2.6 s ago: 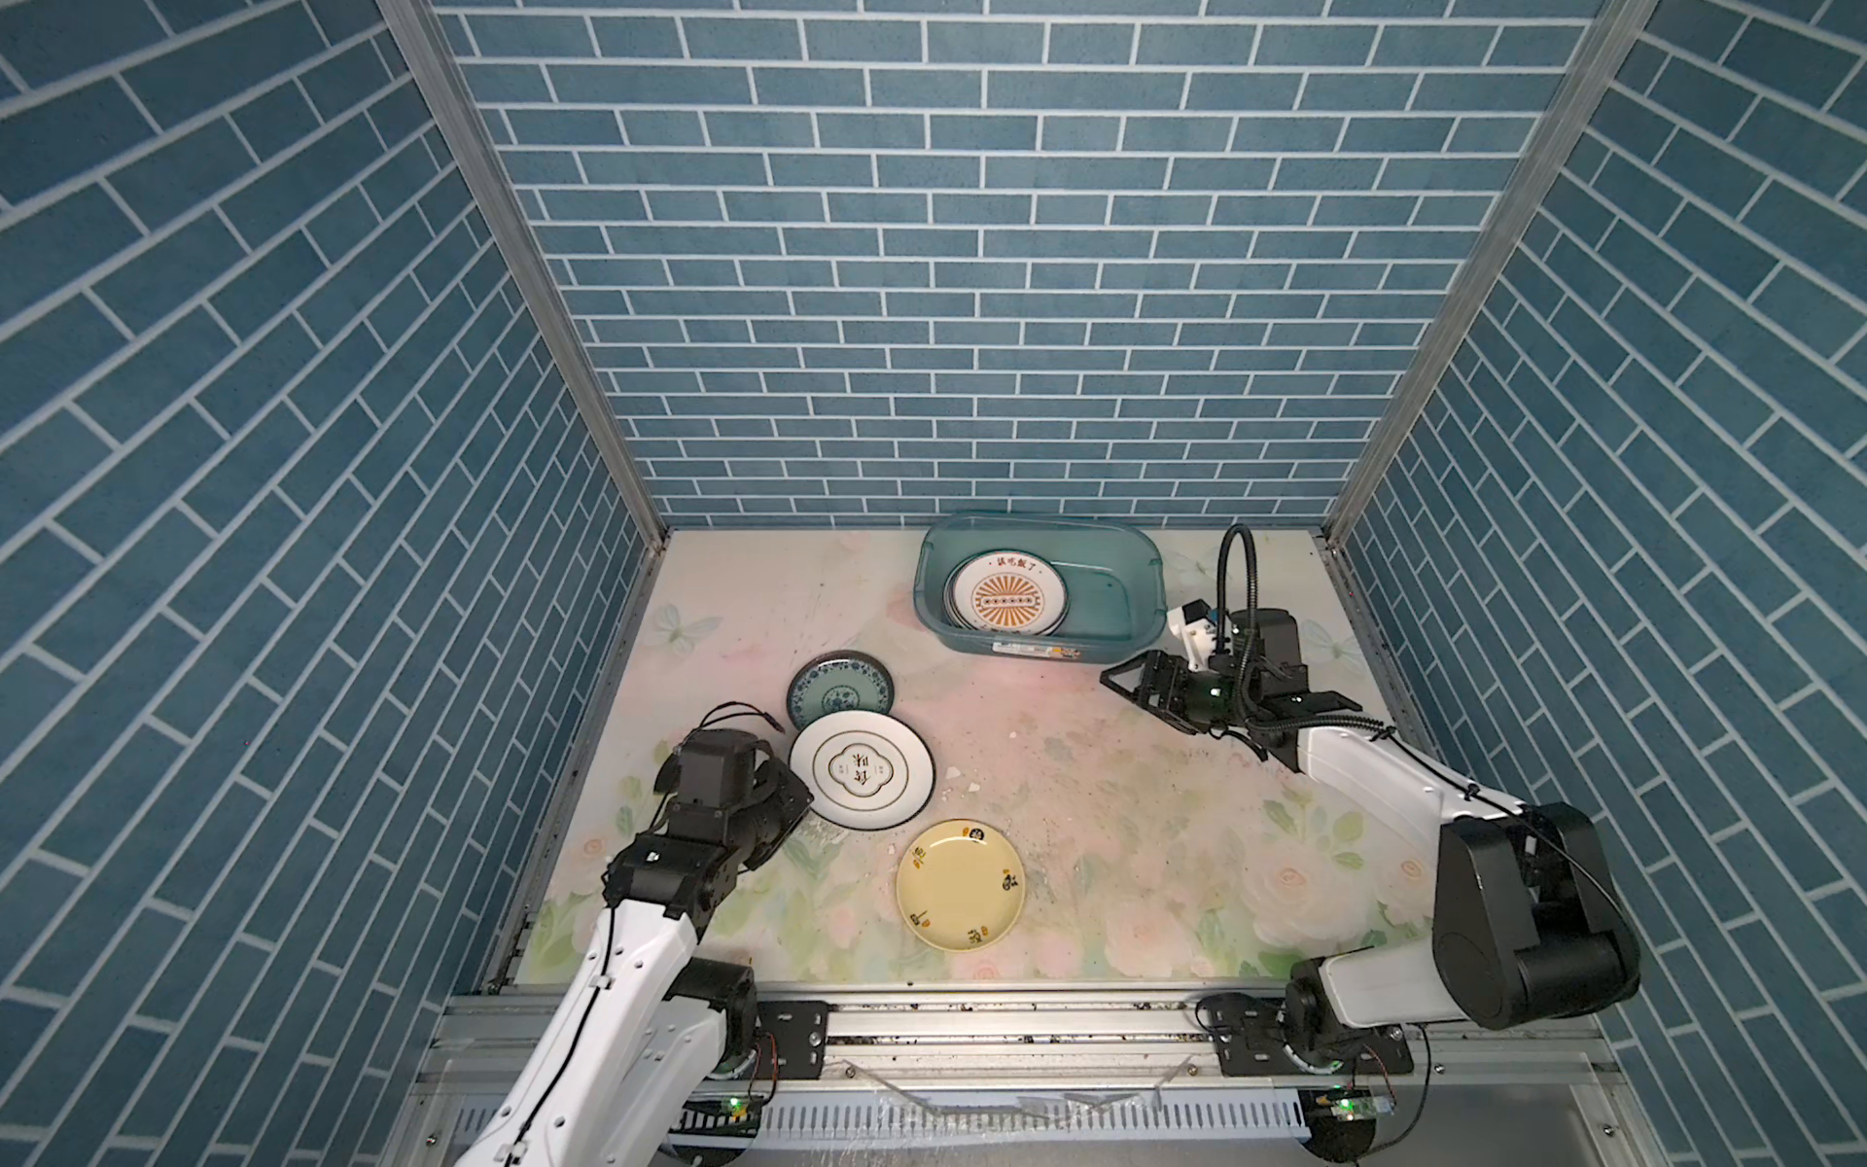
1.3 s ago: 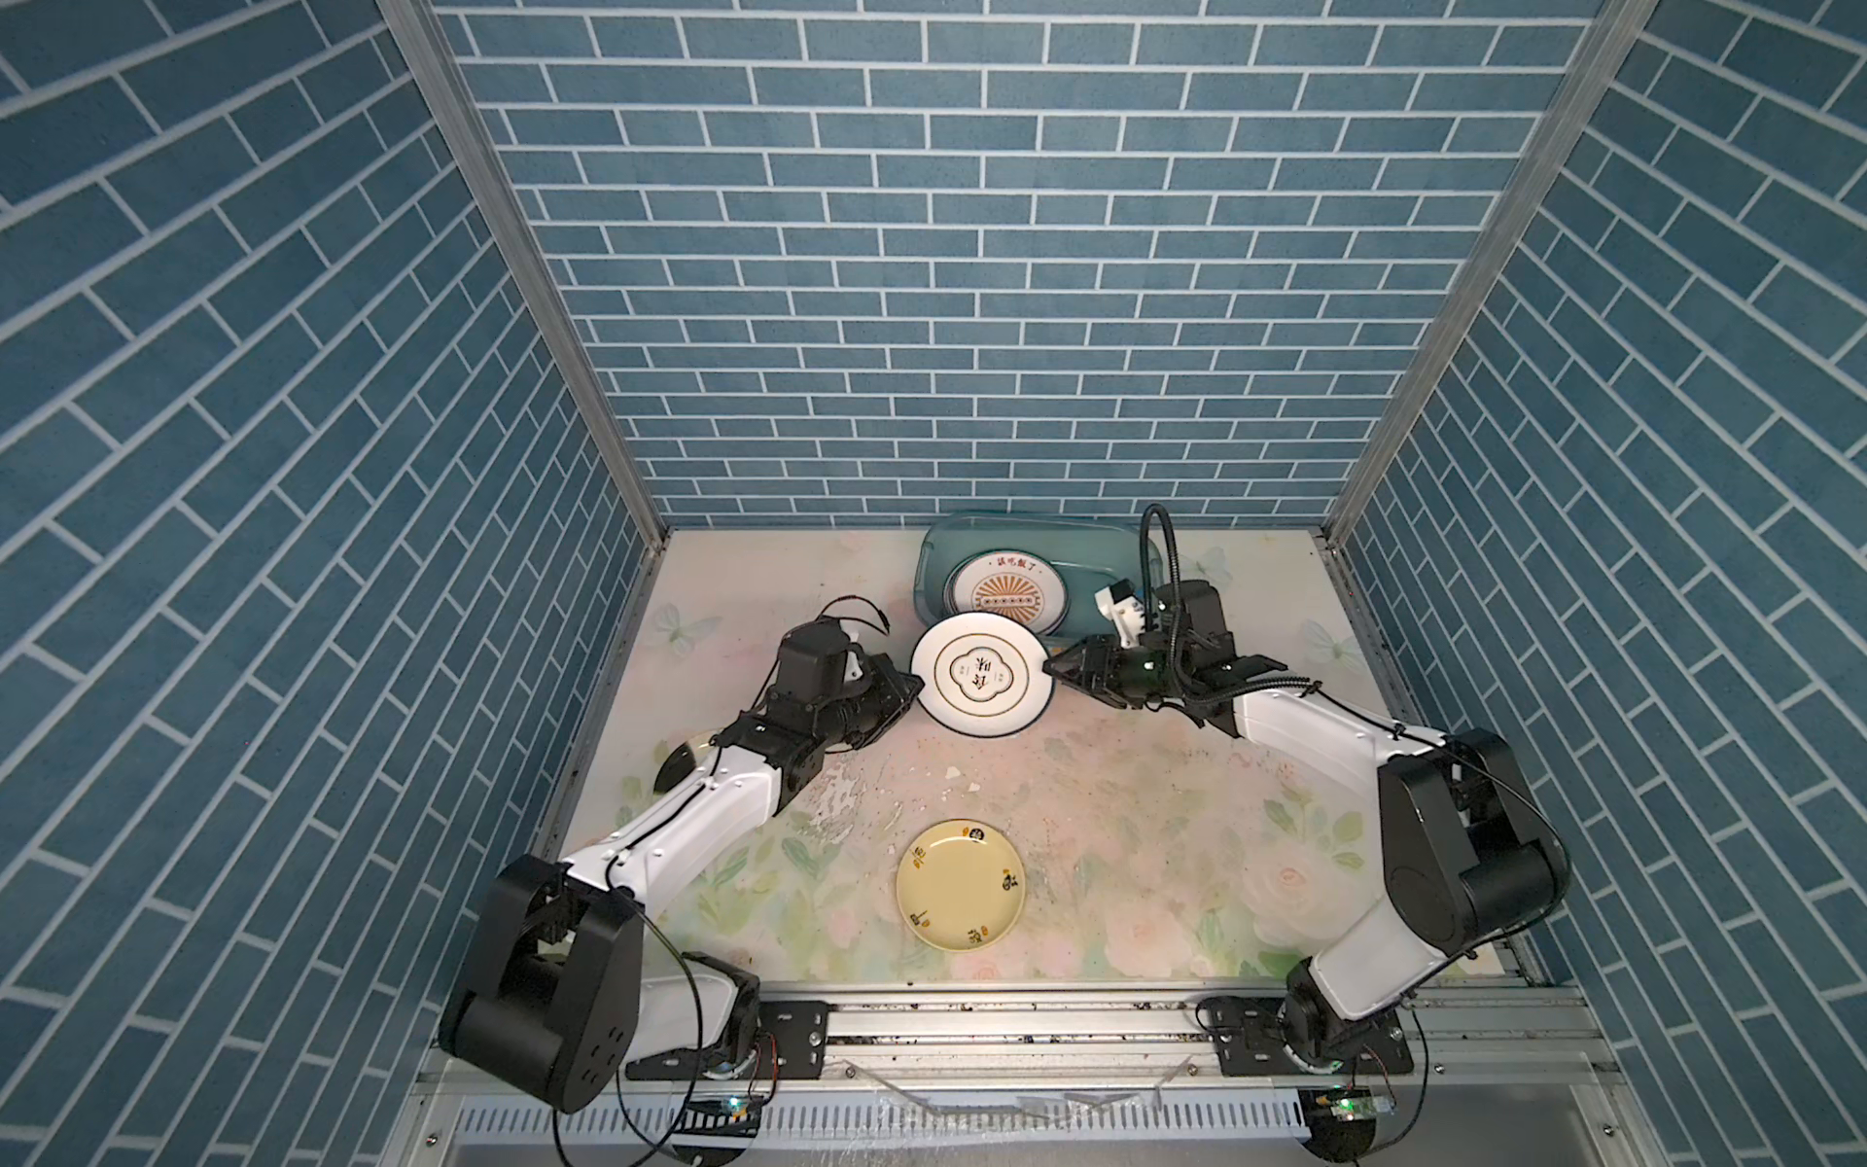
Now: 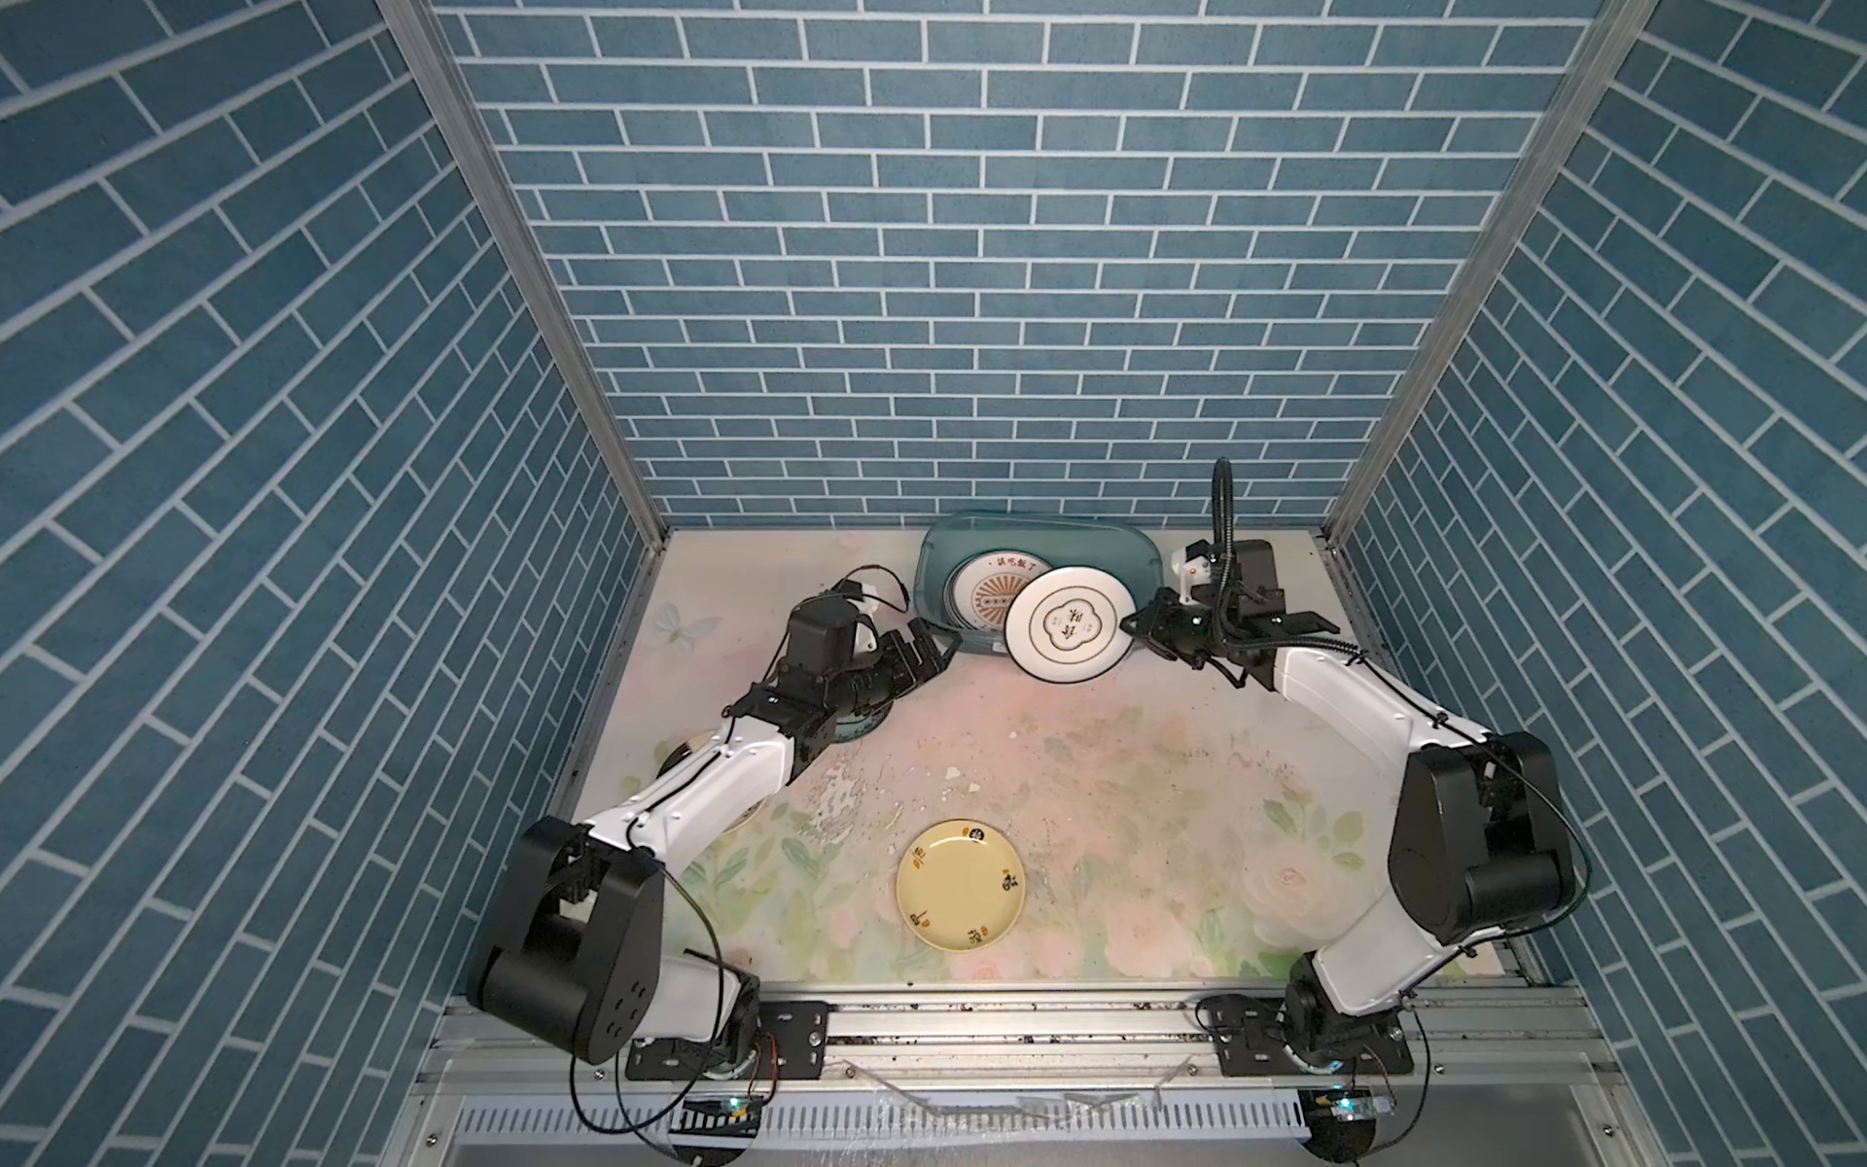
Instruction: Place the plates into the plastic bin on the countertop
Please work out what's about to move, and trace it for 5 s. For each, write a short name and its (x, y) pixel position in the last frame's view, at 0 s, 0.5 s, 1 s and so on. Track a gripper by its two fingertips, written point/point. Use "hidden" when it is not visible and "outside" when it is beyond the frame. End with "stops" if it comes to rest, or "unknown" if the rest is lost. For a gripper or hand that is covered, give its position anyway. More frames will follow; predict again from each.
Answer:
white plate with black rim: (1071, 624) (1064, 579) (1045, 565) (1014, 586) stops
robot's left gripper: (913, 669)/(959, 638) (868, 667)/(917, 636) (855, 670)/(908, 641) (855, 675)/(908, 646) (856, 678)/(908, 648) (852, 697)/(906, 669) (835, 738)/(894, 714) (830, 807)/(886, 781) (860, 849)/(898, 826) (885, 858)/(913, 843) (896, 859)/(917, 851)
robot's right gripper: (1123, 623)/(1124, 624) (1116, 575)/(1117, 576) (1094, 564)/(1096, 565) (1059, 577)/(1060, 577) (1054, 576)/(1084, 591) (1082, 584)/(1117, 597) (1078, 693)/(1109, 705) (1061, 740)/(1091, 750) (1062, 765)/(1089, 778) stops

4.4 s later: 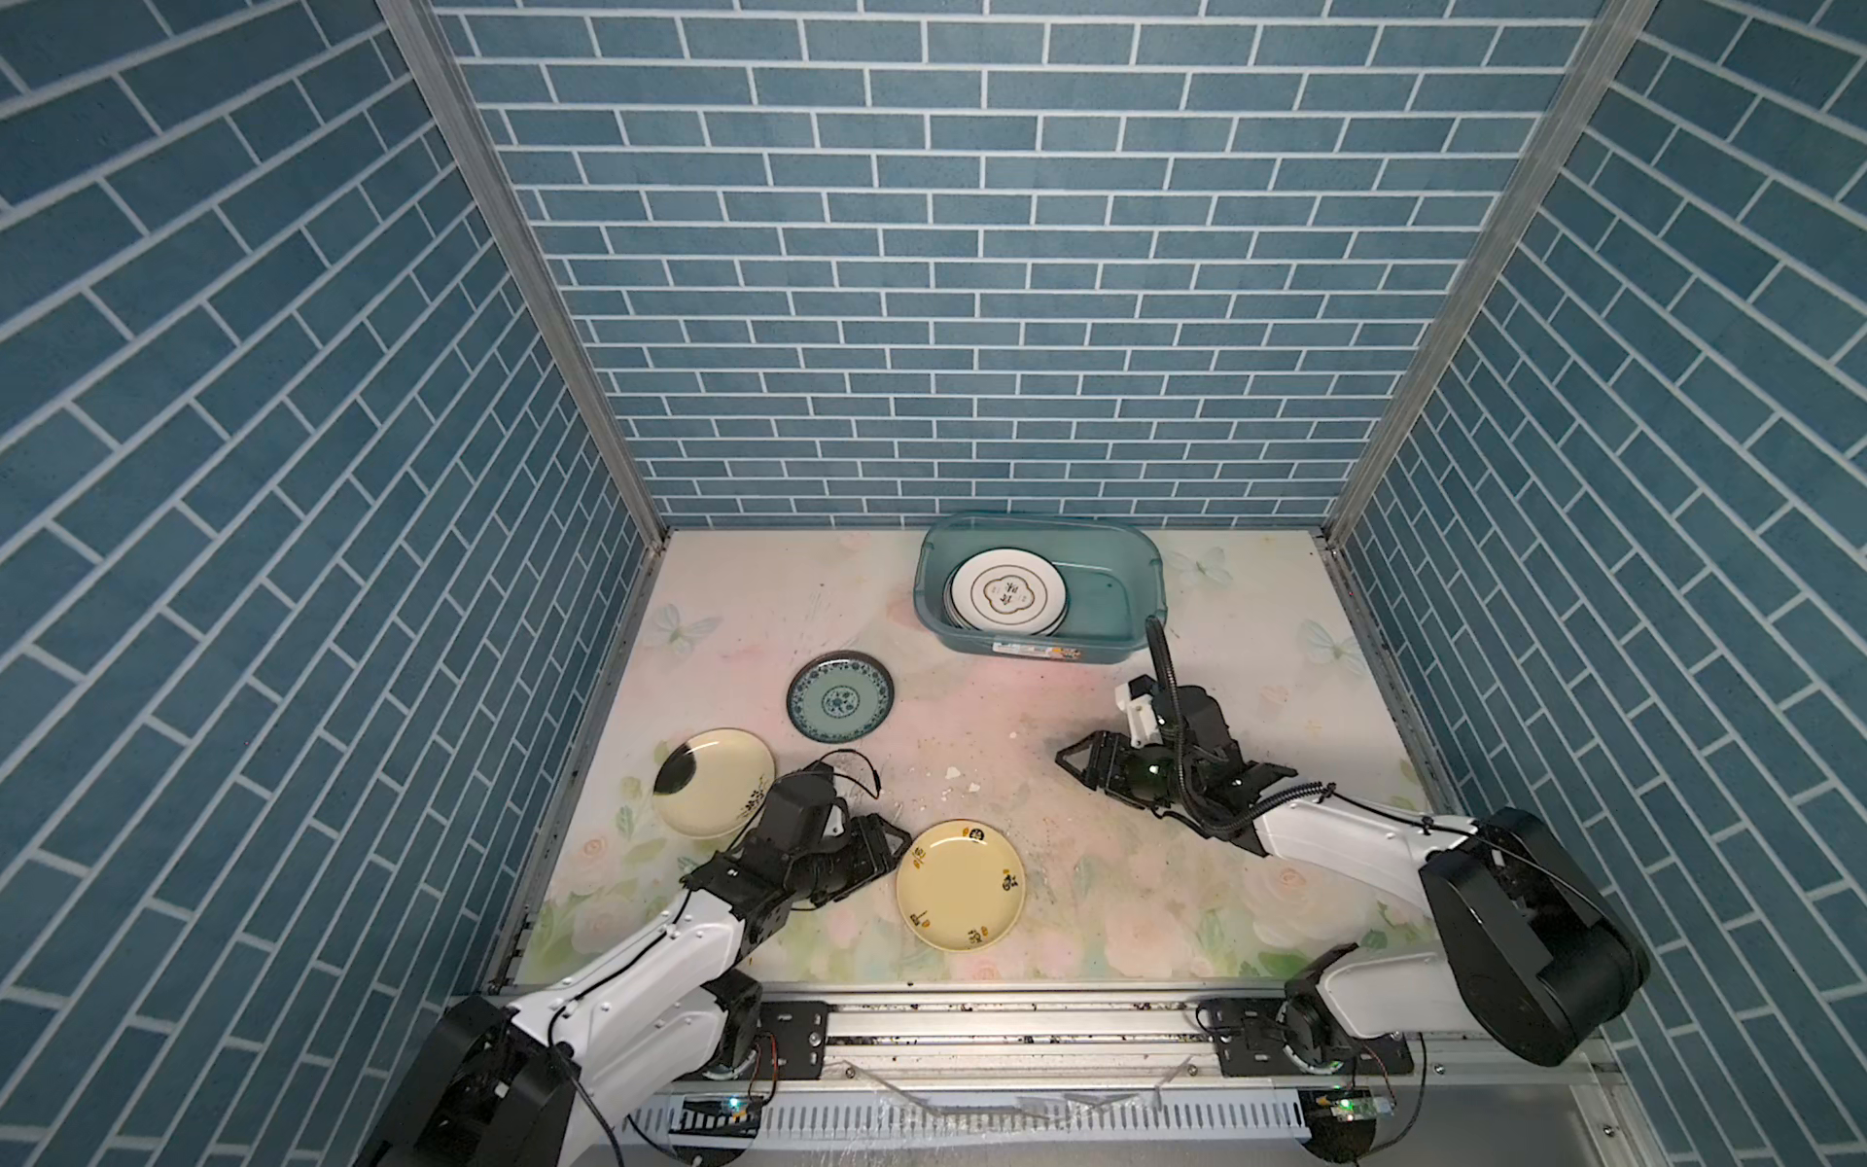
yellow plate: (960, 884) (960, 884) (962, 882) (976, 864) (985, 858) (986, 851) (992, 817) (1008, 751) (1022, 668) (1020, 595) (1013, 581)
robot's left gripper: (881, 859)/(911, 841) (895, 859)/(918, 850) (903, 856)/(921, 849) (924, 854)/(930, 851) (930, 853)/(934, 851) (931, 844)/(935, 842) (938, 822)/(941, 821) (946, 743)/(950, 742) (971, 660)/(975, 659) (973, 572)/(977, 571) (974, 562)/(978, 561)
robot's right gripper: (1059, 756)/(1084, 769) (1059, 761)/(1084, 774) (1060, 761)/(1085, 775) (1059, 761)/(1084, 775) (1059, 761)/(1084, 775) (1057, 761)/(1082, 774) (1054, 747)/(1078, 760) (1057, 723)/(1080, 735) (1080, 731)/(1106, 741) (1097, 741)/(1124, 752) (1109, 752)/(1137, 763)

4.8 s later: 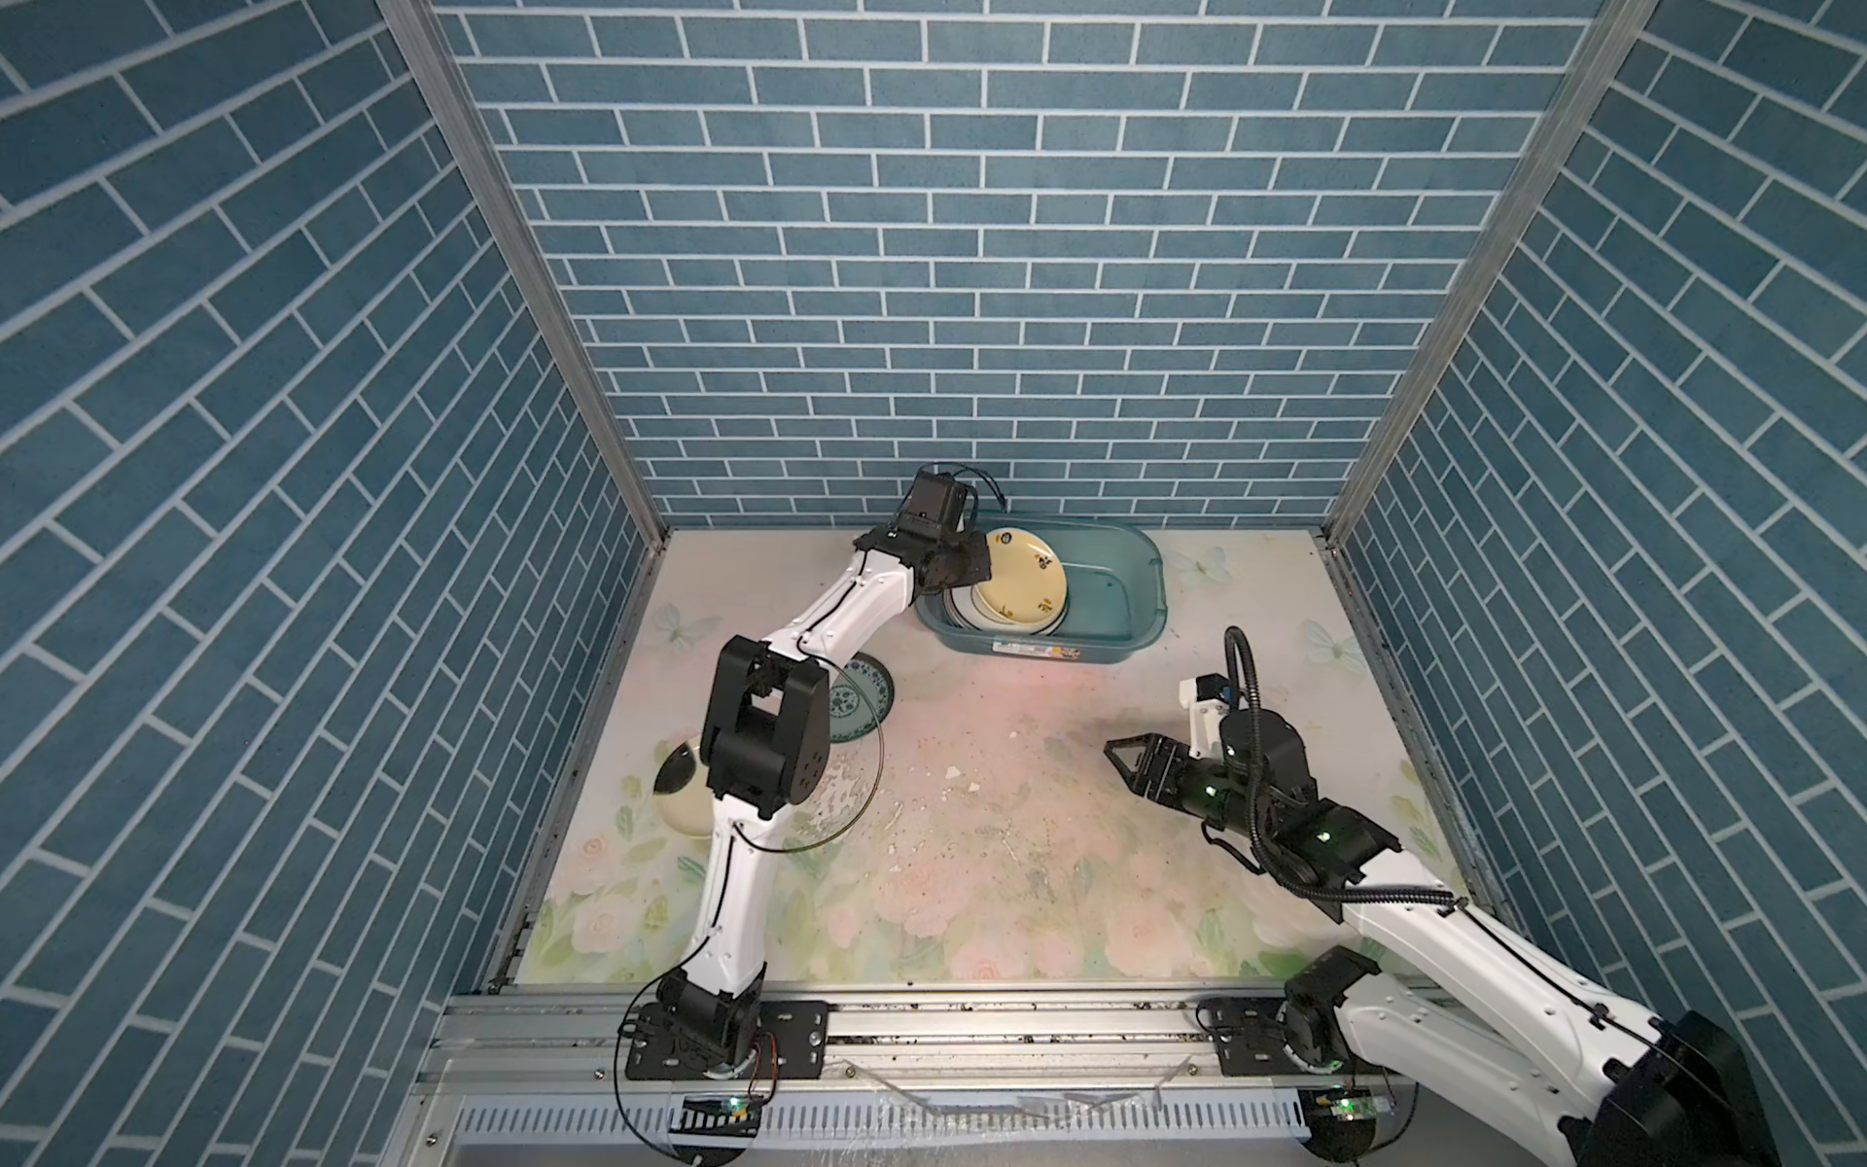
robot's left gripper: (973, 561)/(977, 560) (968, 569)/(980, 568) (944, 572)/(1002, 566) (913, 558)/(978, 550) (827, 625)/(900, 611) (757, 728)/(827, 697) (793, 758)/(848, 717) (810, 749)/(845, 714) (809, 741)/(825, 724) (822, 720)/(826, 716) (820, 719)/(823, 716)

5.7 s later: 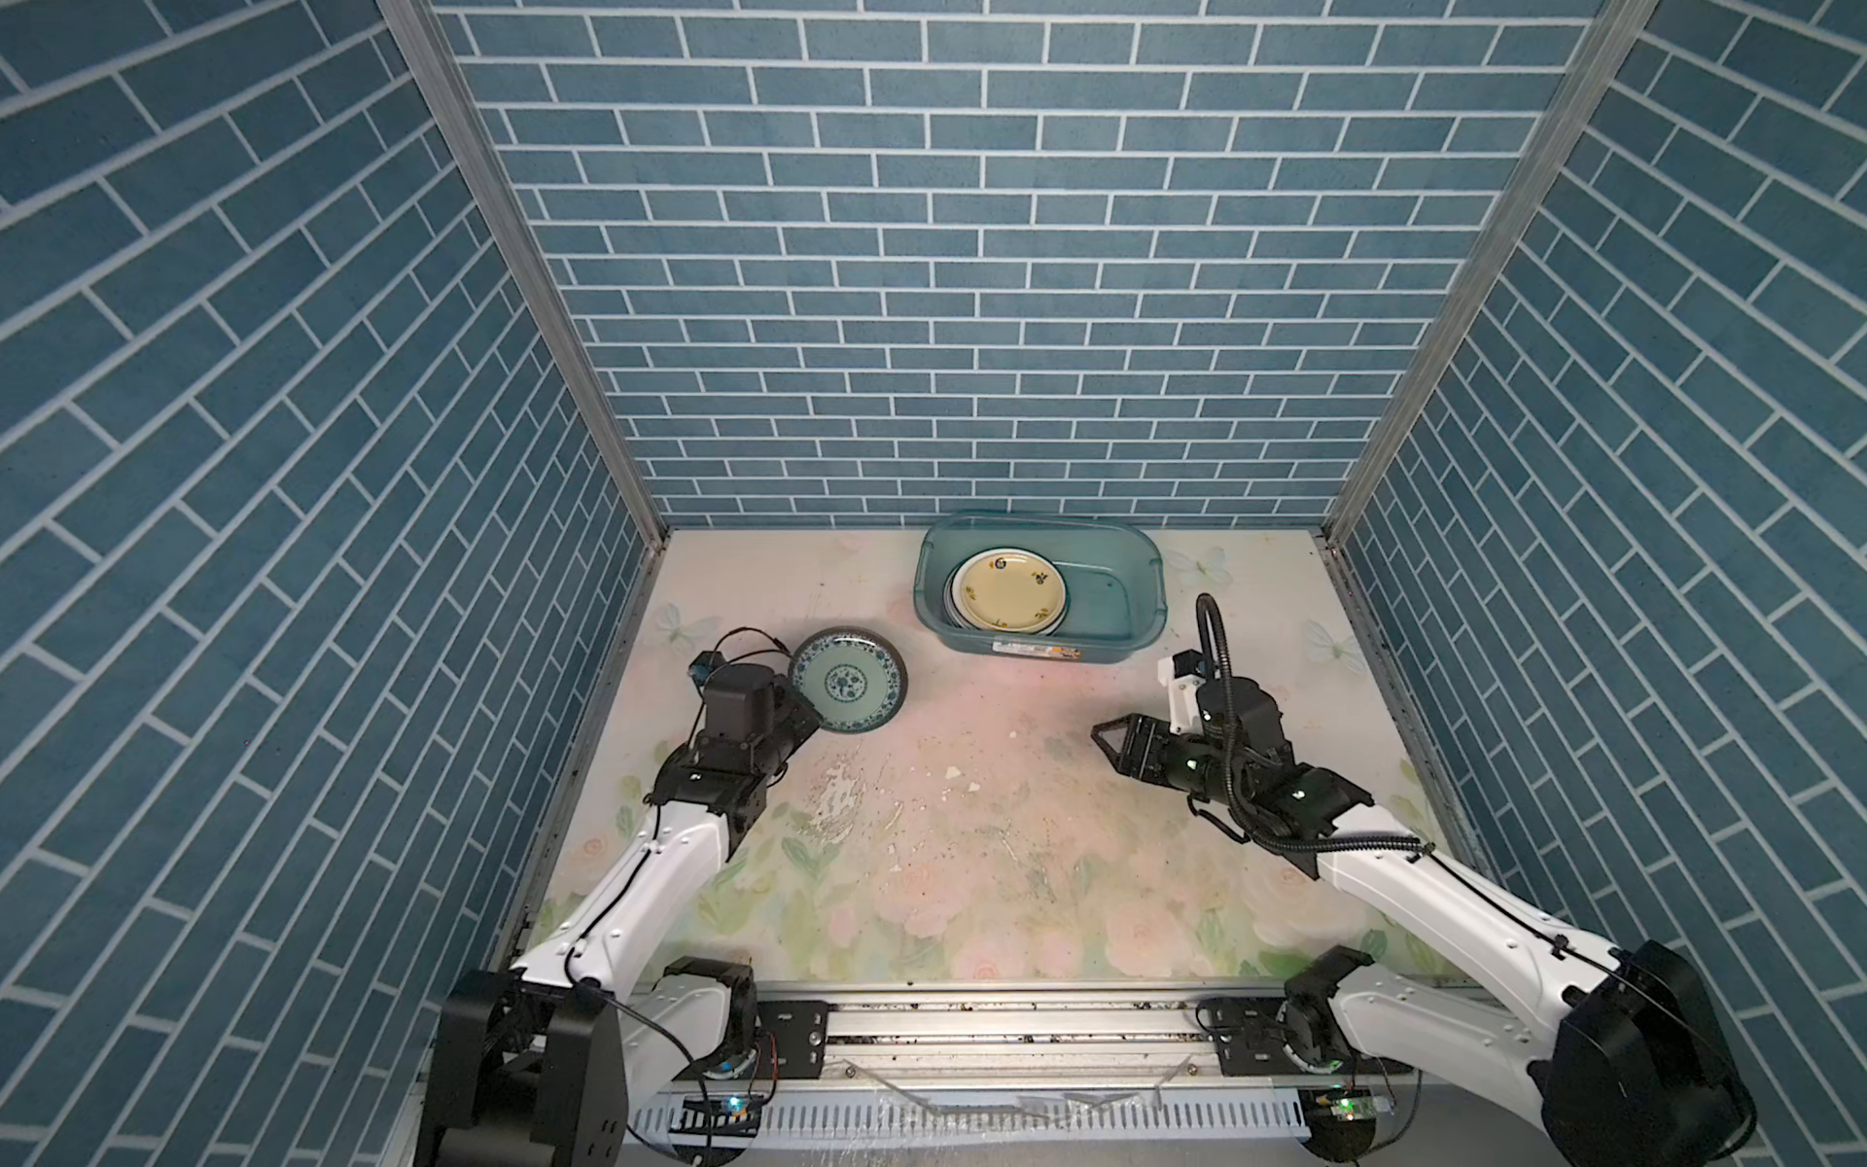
blue-green patterned plate: (846, 680) (898, 690) (951, 700) (992, 694) (1009, 694) (1008, 670) (1020, 617) (1028, 573) (1020, 580) (1012, 589) (1006, 592)
robot's left gripper: (800, 702)/(802, 700) (850, 700)/(853, 698) (898, 708)/(901, 706) (938, 698)/(941, 697) (958, 697)/(960, 696) (940, 692)/(966, 681) (806, 675)/(870, 642) (736, 741)/(796, 694) stops
robot's right gripper: (1095, 731)/(1125, 740) (1075, 702)/(1103, 711) (1064, 691)/(1091, 700) (1056, 689)/(1082, 698) (1057, 690)/(1071, 695) (1049, 671)/(1051, 671) (1086, 605)/(1088, 606) (1072, 572)/(1074, 573) (1064, 575)/(1066, 576) (1035, 568)/(1062, 581) (1031, 578)/(1067, 590)

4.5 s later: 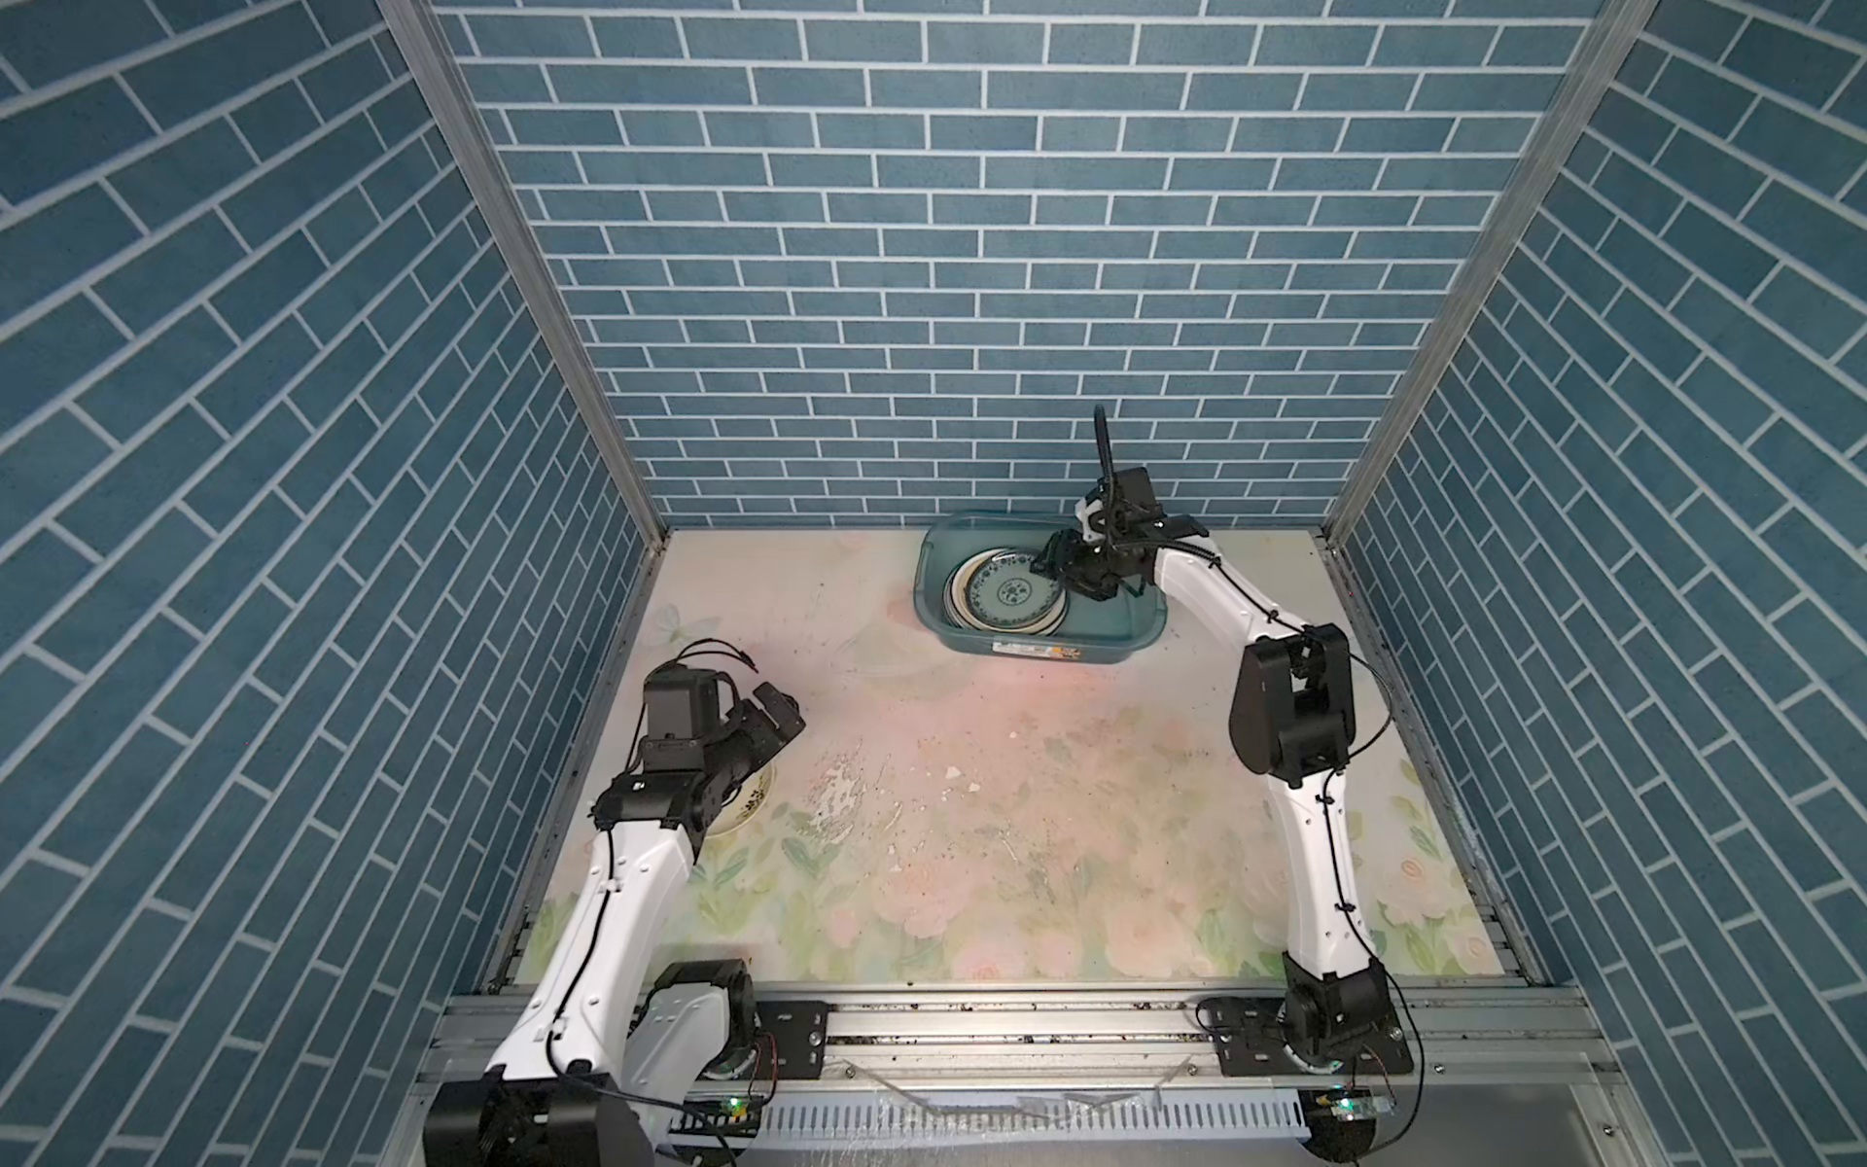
cream plate with dark patch: (715, 782) (715, 782) (715, 782) (715, 782) (715, 782) (715, 782) (715, 779) (729, 753) (749, 727) (758, 716) (824, 696)
robot's left gripper: (740, 753)/(794, 703) (739, 749)/(794, 700) (710, 763)/(768, 712) (678, 798)/(734, 738) (658, 840)/(713, 773) (683, 871)/(727, 800) (696, 837)/(728, 777) (702, 803)/(726, 759) (717, 771)/(727, 753) (725, 756)/(727, 752) (782, 734)/(785, 731)
robot's right gripper: (1035, 568)/(1062, 581) (1031, 578)/(1067, 590) (1040, 582)/(1077, 594) (1063, 587)/(1096, 598) (1083, 624)/(1114, 635) (1097, 646)/(1129, 657) (1113, 662)/(1146, 674) (1125, 667)/(1158, 679) (1126, 668)/(1159, 680) (1123, 668)/(1156, 681) (1099, 663)/(1122, 678)

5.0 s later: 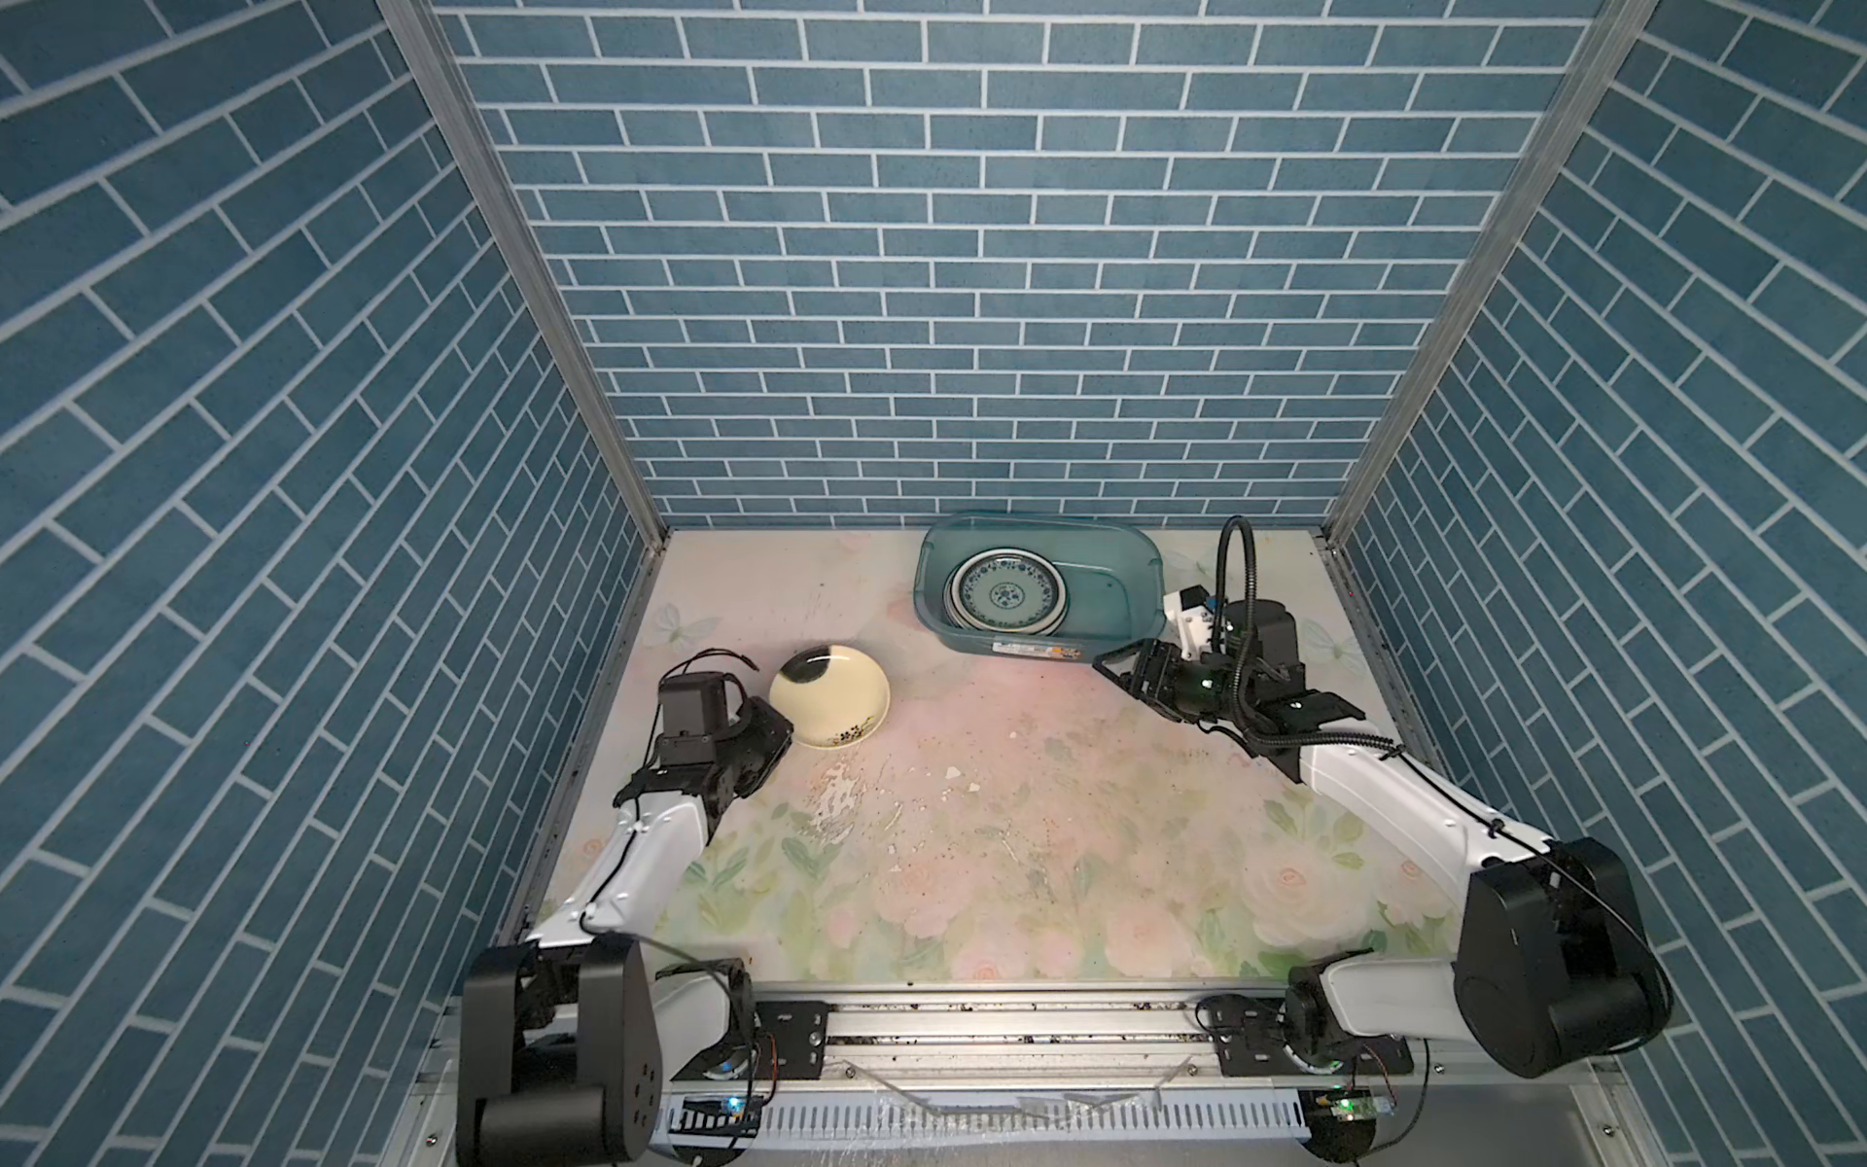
cream plate with dark patch: (828, 694) (907, 645) (966, 648) (980, 648) (1021, 595) (1014, 588) stops
robot's left gripper: (787, 728)/(790, 724) (861, 669)/(864, 666) (916, 665)/(918, 662) (927, 656)/(938, 648) (863, 652)/(926, 630) (836, 652)/(903, 632) (828, 656)/(896, 635) (821, 661)/(889, 640) (744, 682)/(819, 667) (713, 713)/(791, 707) (722, 702)/(797, 698)
robot's right gripper: (1096, 663)/(1118, 678) (1030, 642)/(1047, 653) (1026, 644)/(1040, 654) (1033, 640)/(1034, 641) (1069, 595)/(1070, 596) (1065, 588)/(1067, 588) (1053, 586)/(1056, 588) (1032, 582)/(1068, 597) (1083, 581)/(1144, 592) (1210, 662)/(1284, 676) (1250, 700)/(1326, 714)

